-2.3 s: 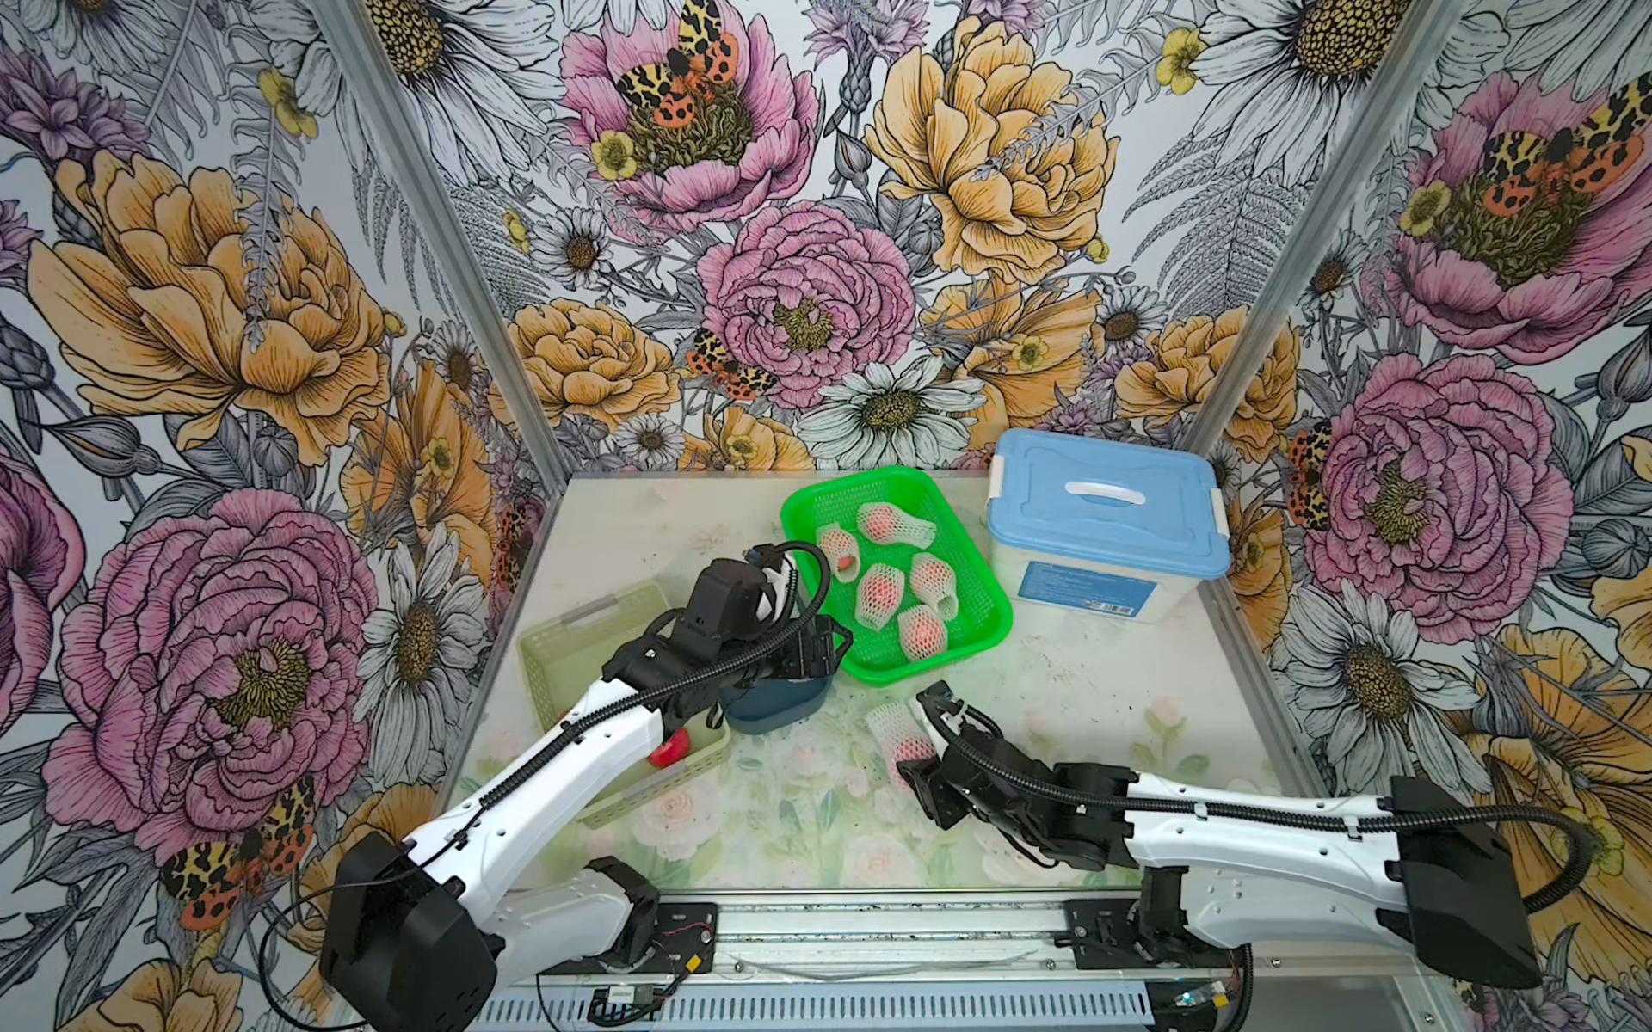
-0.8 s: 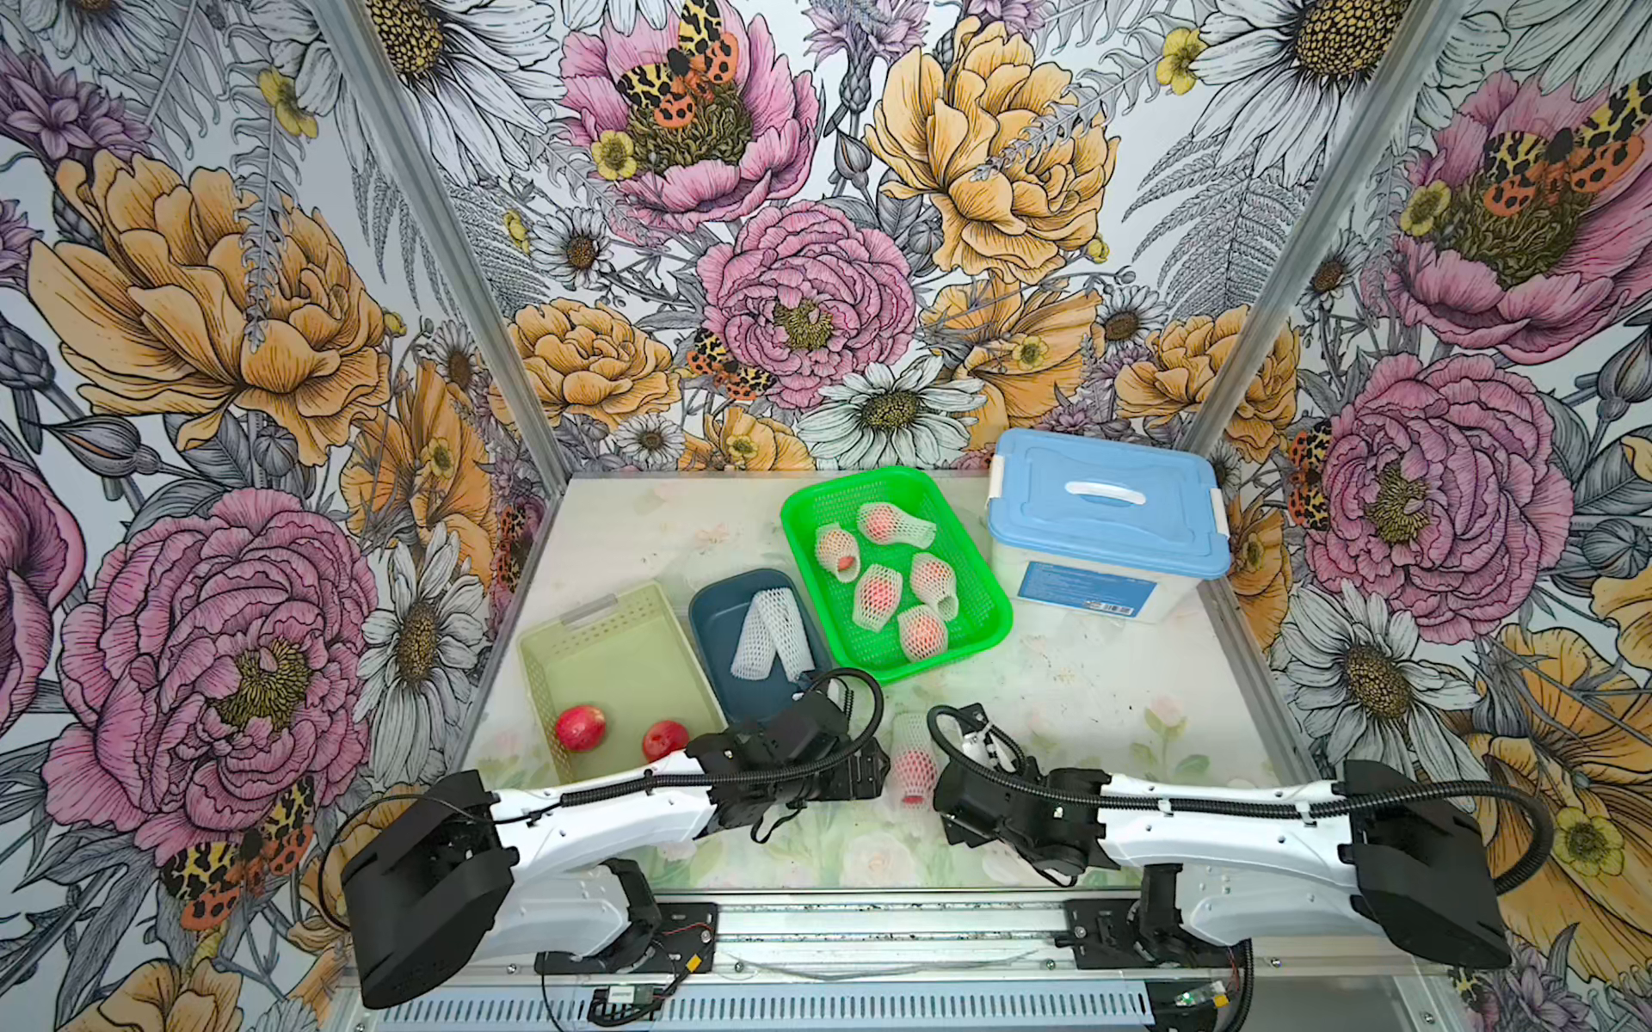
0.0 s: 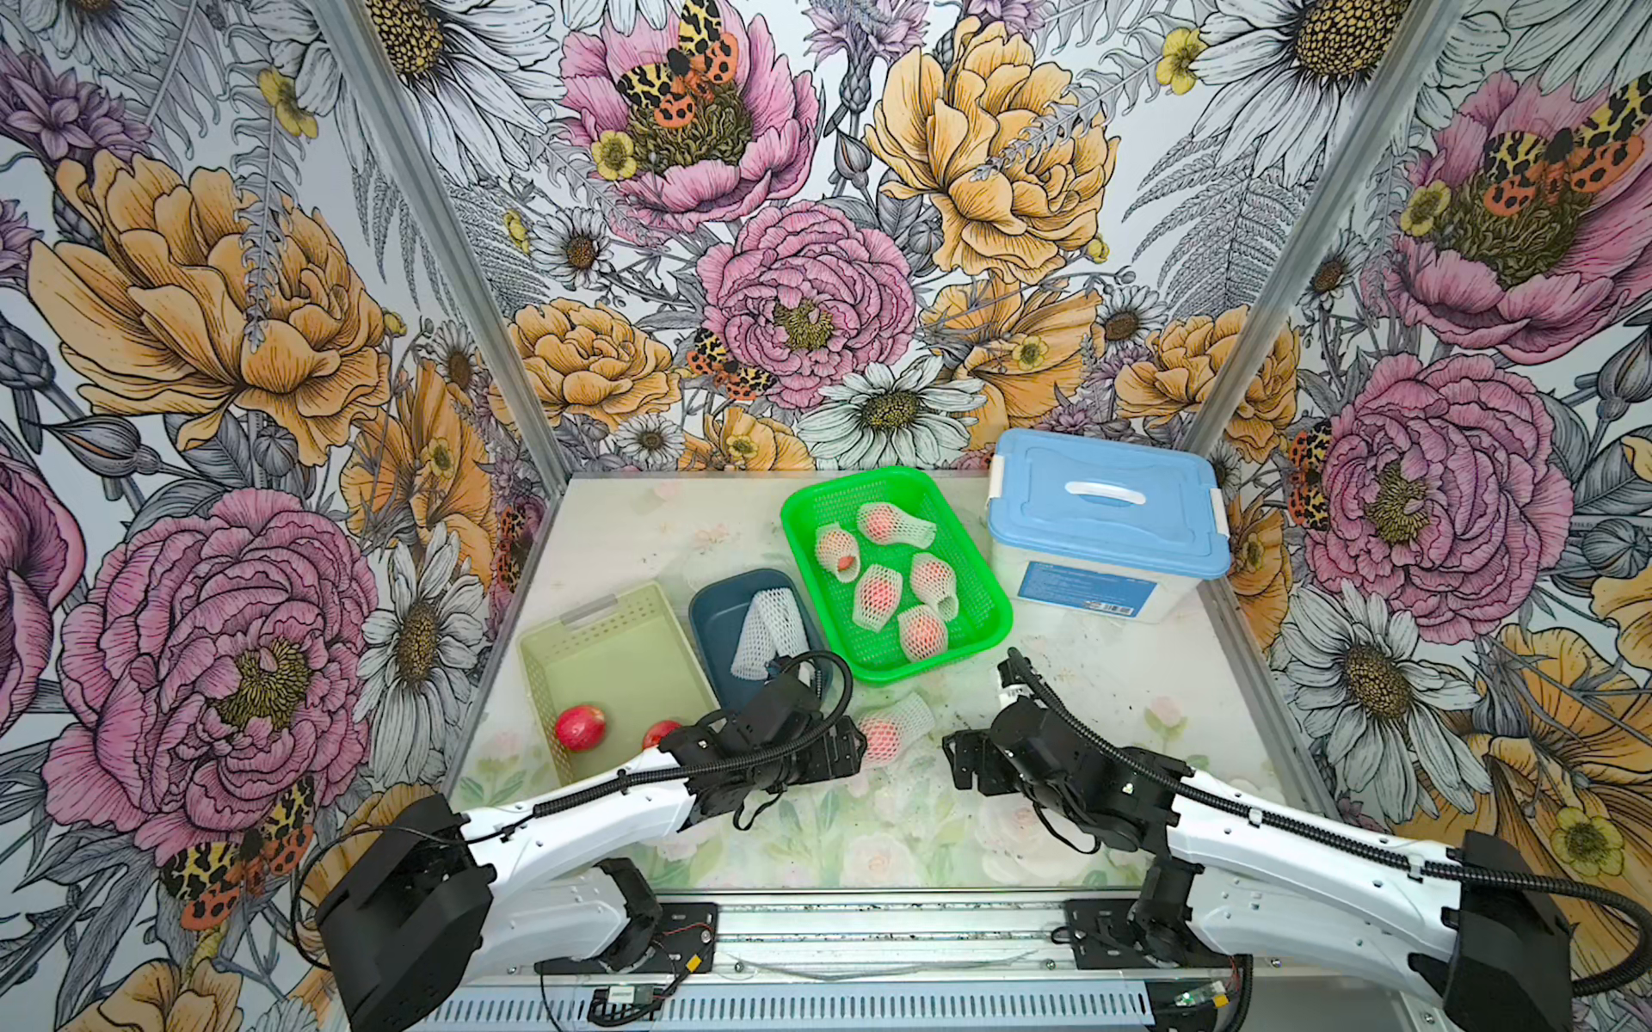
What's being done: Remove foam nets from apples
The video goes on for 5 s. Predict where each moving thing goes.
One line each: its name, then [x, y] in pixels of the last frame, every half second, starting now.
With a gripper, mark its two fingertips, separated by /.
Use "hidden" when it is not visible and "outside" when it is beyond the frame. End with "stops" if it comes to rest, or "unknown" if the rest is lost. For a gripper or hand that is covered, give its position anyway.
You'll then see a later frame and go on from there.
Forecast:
robot's left gripper: [804, 754]/[864, 743] [808, 763]/[869, 756] [811, 763]/[873, 757] [810, 760]/[871, 754] [807, 757]/[868, 752] [802, 765]/[860, 759] [829, 771]/[852, 766] [852, 775]/[866, 771] [879, 776]/[899, 773] [876, 774]/[904, 769] [871, 761]/[895, 756]
robot's right gripper: [945, 743]/[1005, 737] [911, 732]/[956, 741] [880, 724]/[914, 733] [865, 728]/[890, 736] [878, 732]/[887, 736] [913, 747]/[915, 748] stops

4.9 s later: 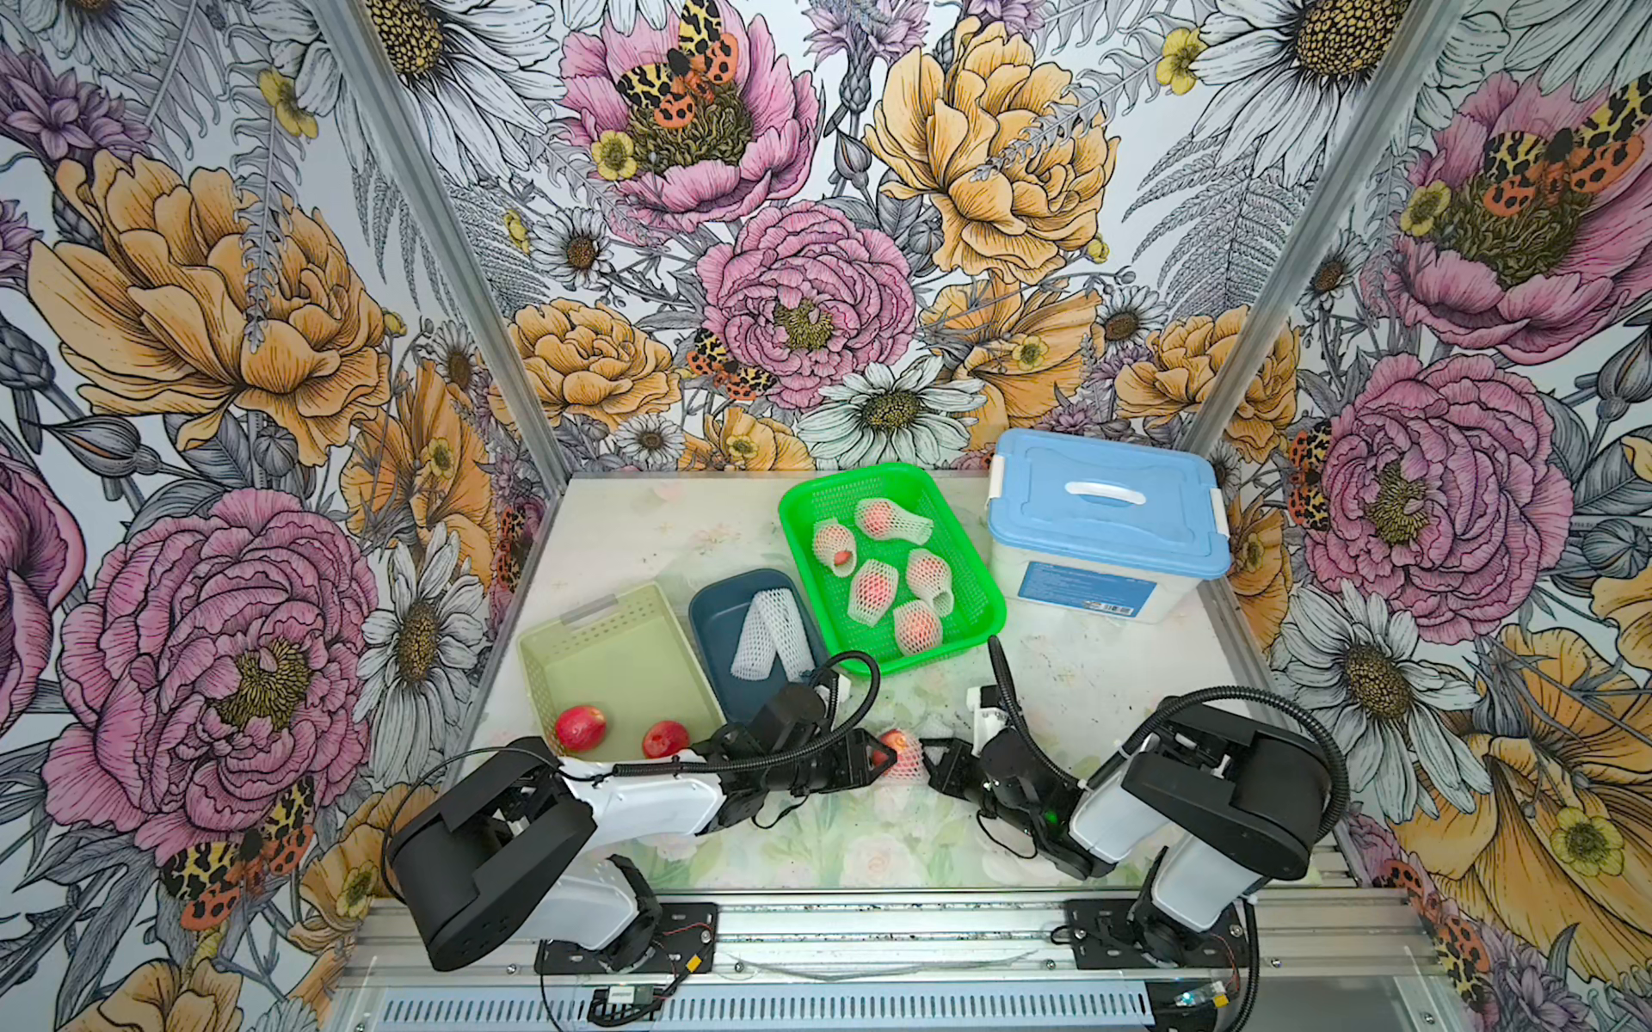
red apple: [896, 753] [893, 752] [890, 751] [888, 750] [885, 745] [869, 731] [833, 701] [702, 668] [642, 671] stops
robot's left gripper: [872, 763]/[895, 757] [869, 764]/[896, 757] [862, 755]/[892, 746] [862, 757]/[895, 747] [867, 753]/[898, 744] [852, 733]/[882, 725] [818, 710]/[849, 702] [677, 675]/[705, 650] [620, 691]/[647, 658] stops

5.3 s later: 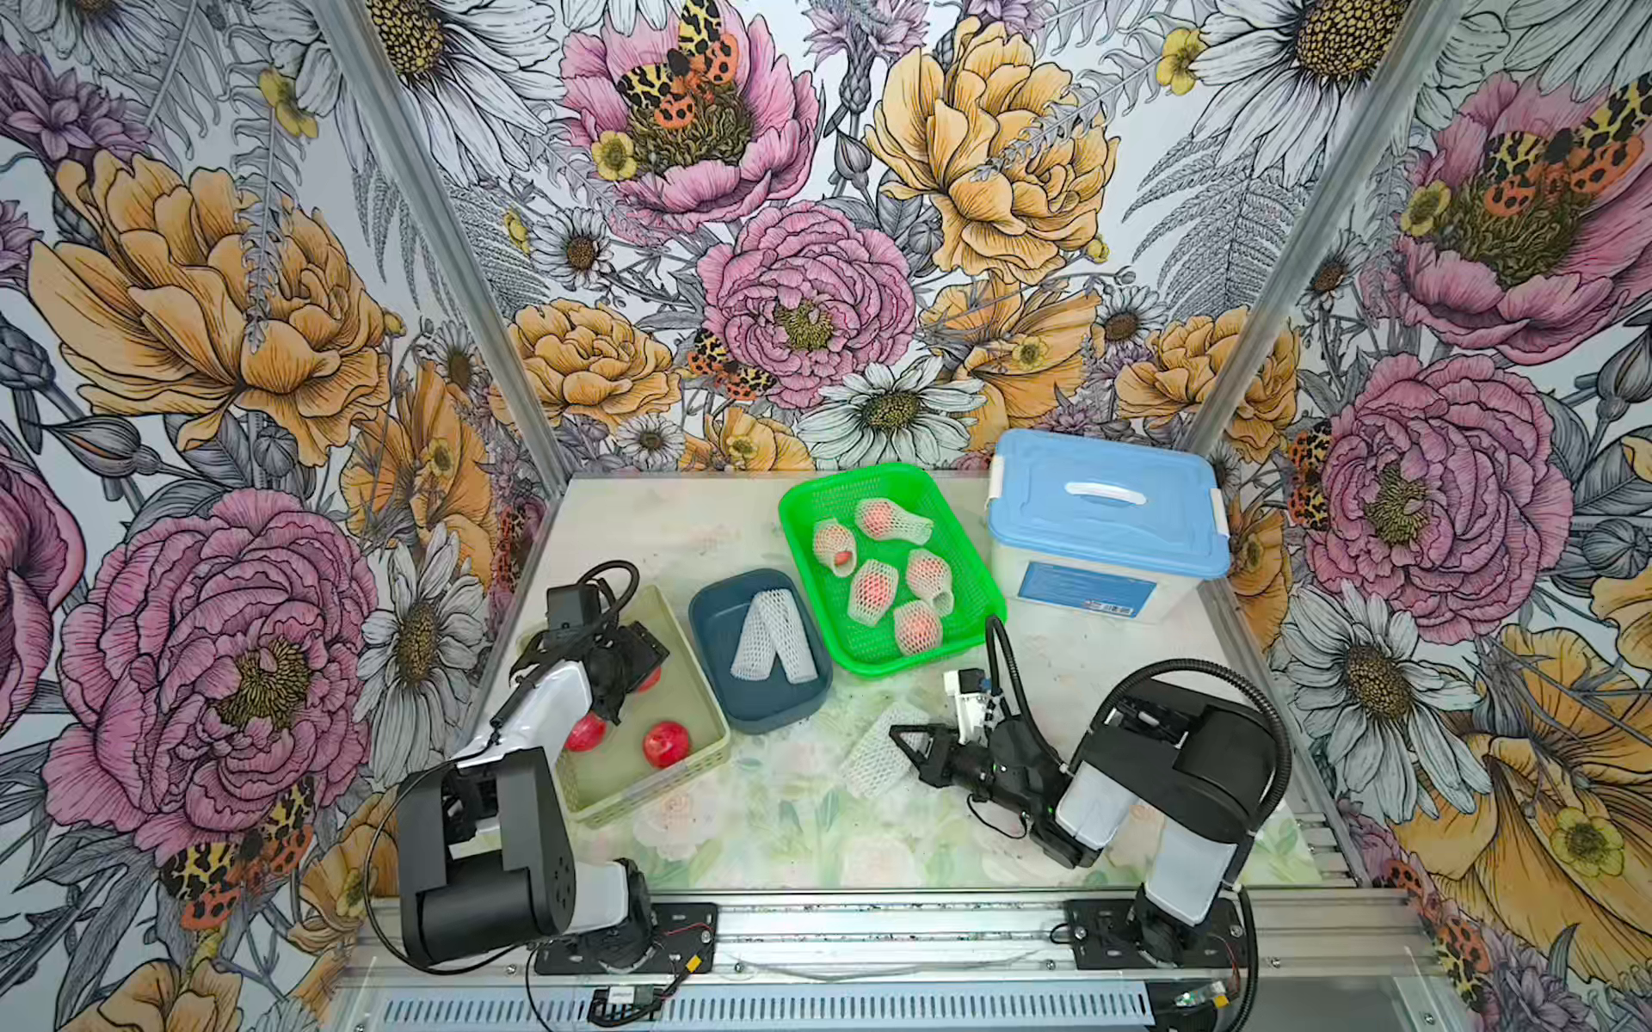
red apple: [640, 673] [609, 660] [624, 669] [638, 695] stops
white foam net: [880, 751] [847, 699] [811, 636] [779, 630] [767, 632] [763, 632] stops
robot's left gripper: [623, 688]/[659, 649] [598, 663]/[643, 614] [618, 674]/[663, 627] [625, 714]/[668, 662] [627, 691]/[668, 645] [627, 671]/[666, 629] [631, 656]/[673, 612] [659, 639]/[701, 602] stops
robot's right gripper: [893, 730]/[894, 730] [855, 678]/[857, 677] [806, 620]/[808, 620] [779, 606]/[782, 606] [765, 612]/[768, 611] [759, 609]/[762, 609] [747, 631]/[769, 623] [735, 636]/[777, 617] [733, 600]/[781, 579] [821, 536]/[873, 528] [845, 571]/[901, 563]

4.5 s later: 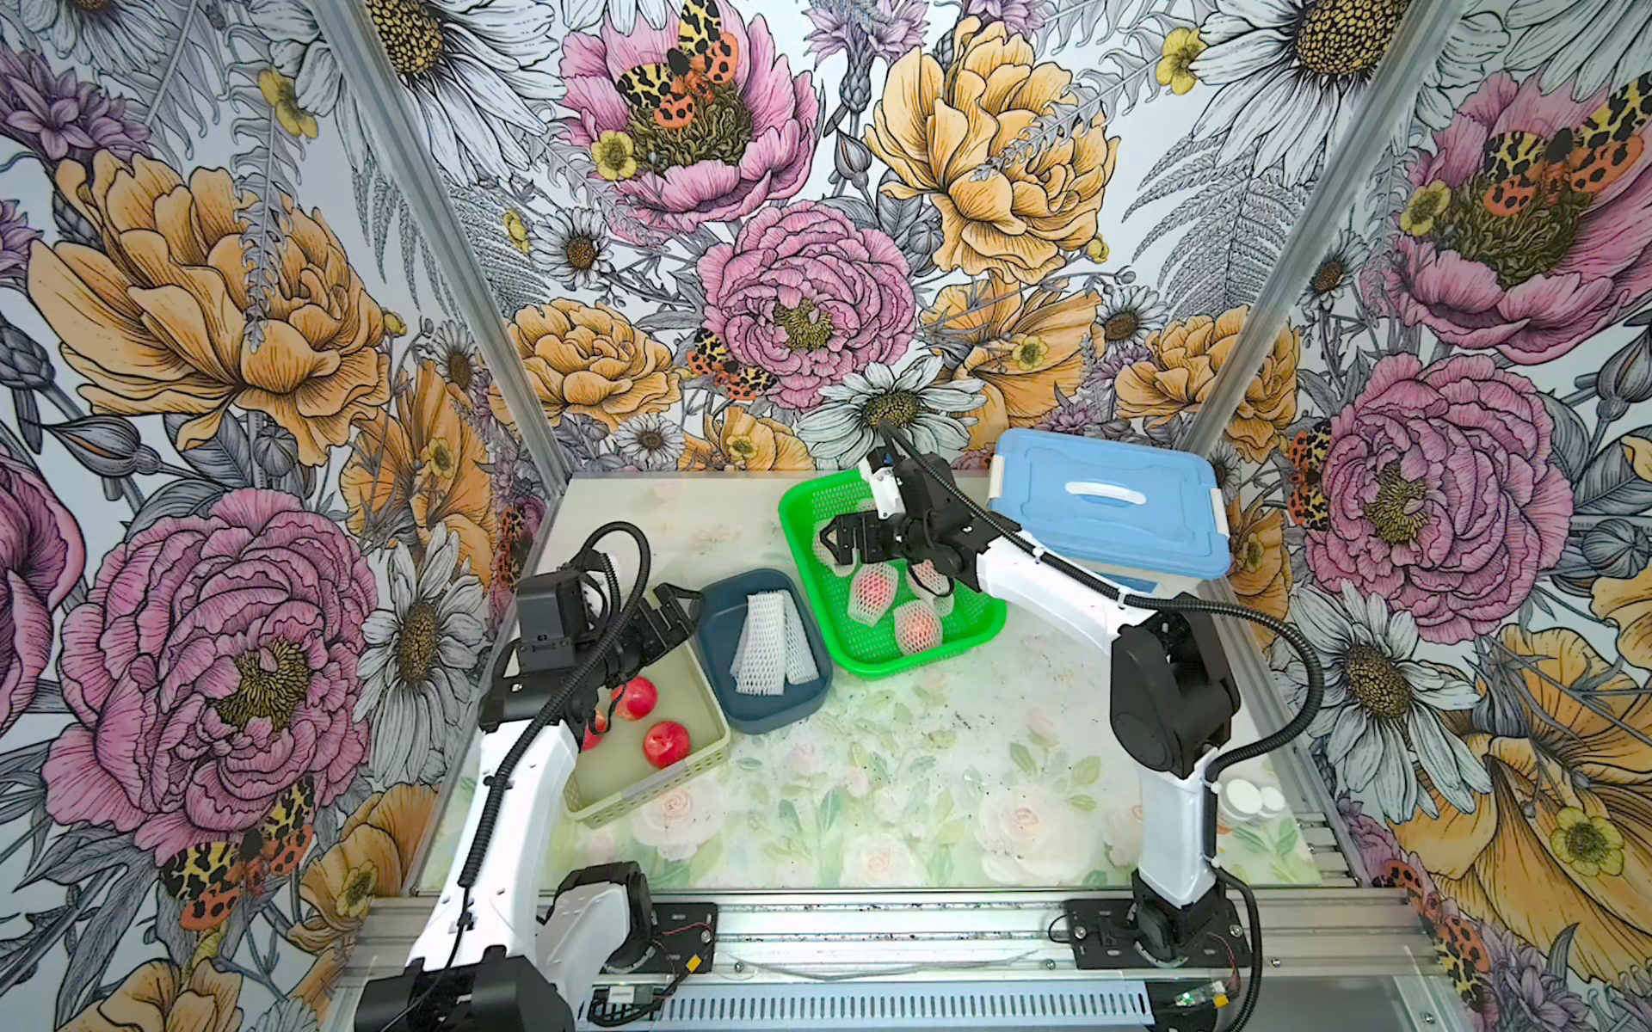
red apple: [875, 588] [875, 588] [875, 588] [875, 587] [875, 574] [859, 597] [881, 734] [884, 777] [880, 789] [873, 784] [866, 783]
white foam net: [872, 593] [872, 593] [872, 593] [872, 592] [872, 579] [858, 602] [883, 739] [886, 782] [880, 795] [873, 790] [866, 788]
robot's left gripper: [659, 633]/[704, 599] [660, 635]/[705, 601] [659, 634]/[704, 601] [659, 634]/[704, 601] [659, 634]/[704, 601] [667, 635]/[712, 603] [718, 653]/[766, 631] [766, 720]/[816, 704] [775, 717]/[824, 699] stops
robot's right gripper: [821, 536]/[873, 528] [845, 571]/[901, 563] [844, 597]/[900, 588] [854, 592]/[896, 585] [862, 577]/[897, 570] [846, 587]/[880, 567] [876, 759]/[902, 724] [886, 774]/[919, 748] [859, 814]/[896, 762] [860, 817]/[904, 759] [858, 823]/[909, 775]

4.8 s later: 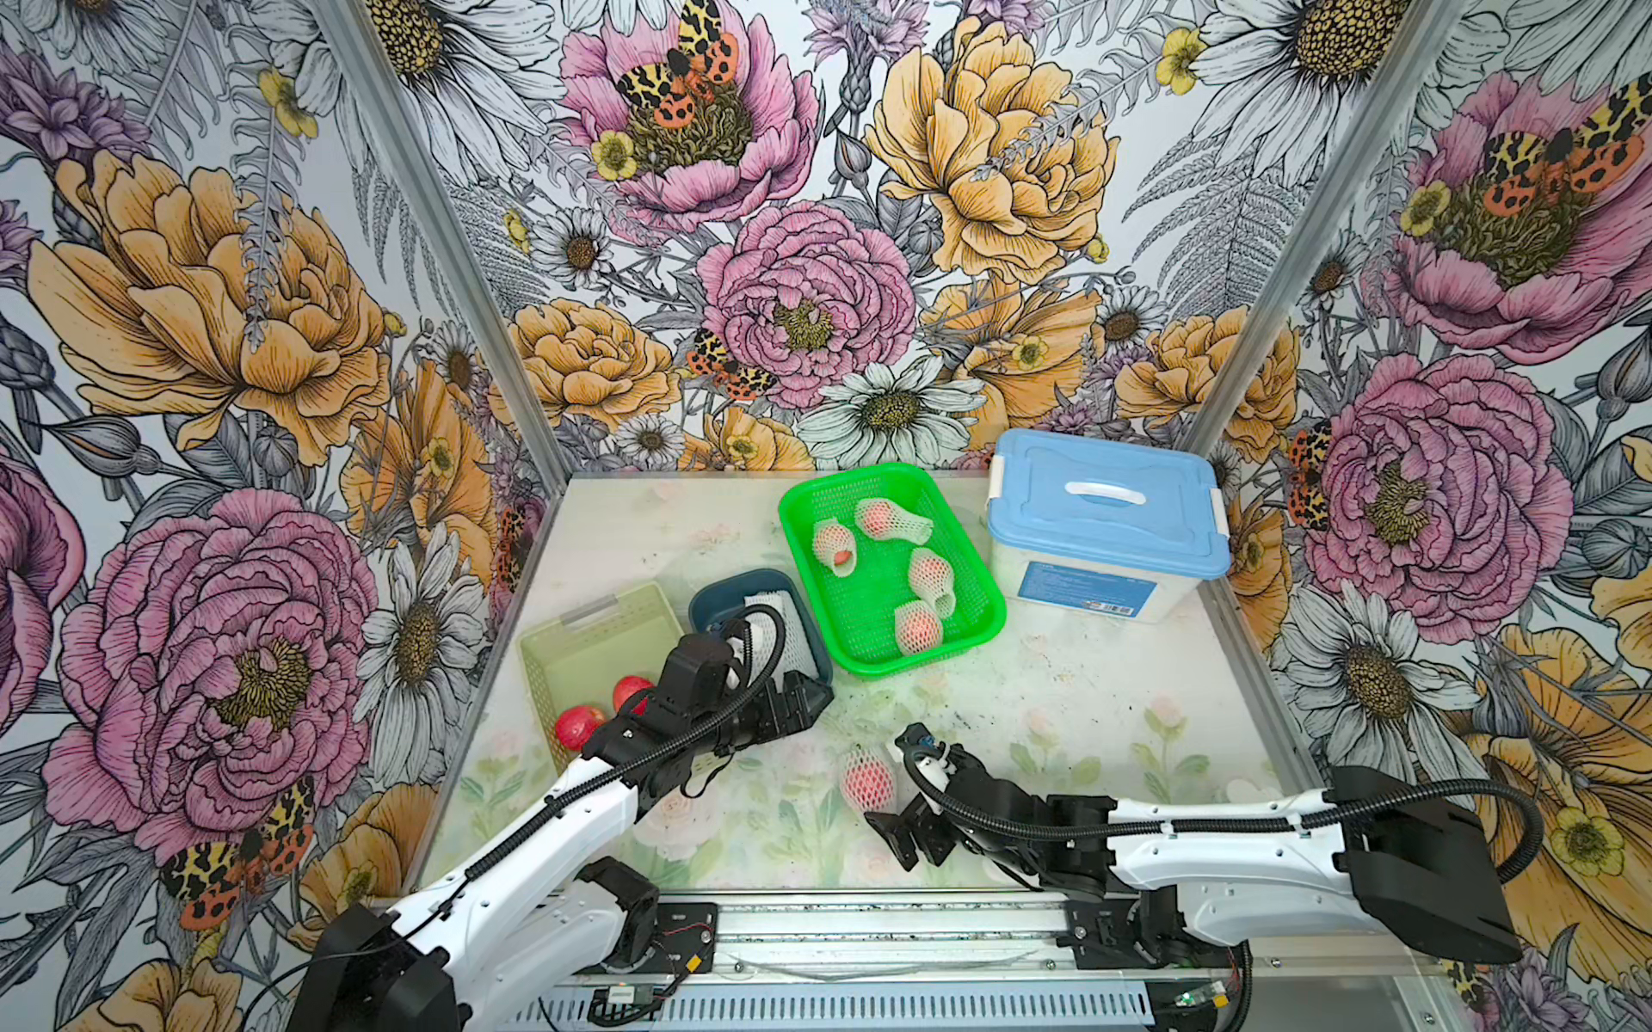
red apple: [870, 782] [861, 785] [858, 788] [861, 794] [864, 800] [867, 799] [872, 786] [875, 776] [875, 770] [861, 752] [843, 729]
robot's left gripper: [782, 711]/[831, 694] [783, 709]/[832, 692] [783, 706]/[831, 689] [783, 708]/[833, 692] [784, 706]/[834, 690] [808, 715]/[844, 706] [844, 740]/[868, 736] [863, 742]/[882, 741] [874, 741]/[878, 741] [876, 738]/[877, 738] [840, 704]/[841, 704]
robot's right gripper: [868, 817]/[915, 764] [834, 816]/[885, 772] [843, 818]/[886, 782] [849, 822]/[882, 791] [867, 831]/[891, 803] [883, 828]/[894, 813] [888, 819]/[899, 804] [890, 809]/[901, 794] stops

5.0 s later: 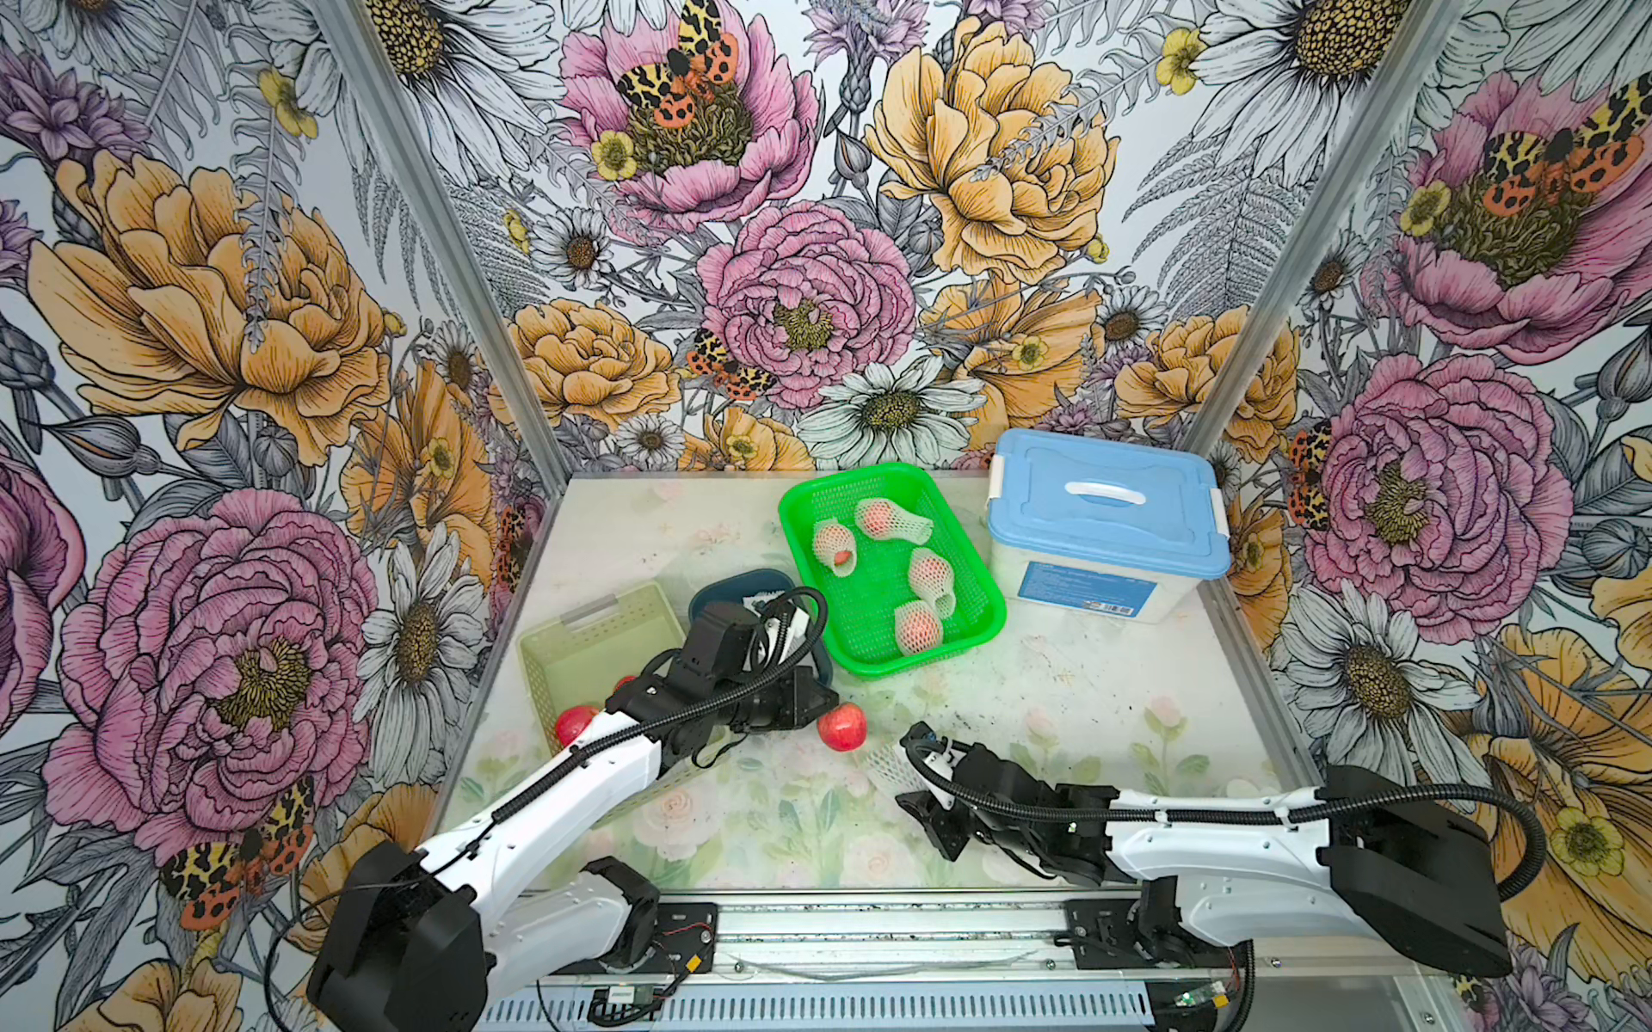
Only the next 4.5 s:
red apple: [842, 728] [733, 686] [643, 659] [601, 662] [596, 663] [611, 649] [617, 645] [610, 649] hidden hidden
white foam net: [896, 771] [891, 767] [868, 744] [810, 680] [750, 628] [725, 631] [725, 635] [727, 657] stops
robot's left gripper: [835, 700]/[836, 700] [736, 657]/[737, 657] [616, 643]/[617, 642] [582, 652]/[583, 650] [559, 660]/[580, 627] [560, 618]/[594, 573] [637, 601]/[679, 567] [643, 603]/[684, 568] [648, 612]/[688, 579] [649, 618]/[689, 586]
robot's right gripper: [899, 799]/[910, 785] [898, 799]/[909, 785] [872, 773]/[883, 759] [811, 717]/[825, 704] [752, 665]/[772, 652] [717, 647]/[750, 630] [713, 640]/[757, 615] [722, 618]/[773, 585] [808, 526]/[861, 511] [799, 528]/[851, 516]

